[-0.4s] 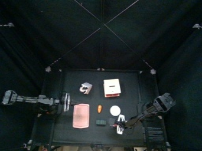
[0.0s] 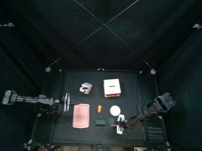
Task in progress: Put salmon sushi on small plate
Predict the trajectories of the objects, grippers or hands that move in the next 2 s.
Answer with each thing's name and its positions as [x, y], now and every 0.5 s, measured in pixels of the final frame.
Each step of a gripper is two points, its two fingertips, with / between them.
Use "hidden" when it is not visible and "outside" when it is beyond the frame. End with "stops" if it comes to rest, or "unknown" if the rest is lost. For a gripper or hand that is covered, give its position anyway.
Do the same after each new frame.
salmon sushi: [114, 125] [112, 118] [112, 115] [113, 112] [114, 111]
robot's right gripper: [115, 128]/[115, 122] [112, 121]/[114, 116] [113, 115]/[115, 110] [113, 113]/[116, 108] [113, 114]/[116, 108]

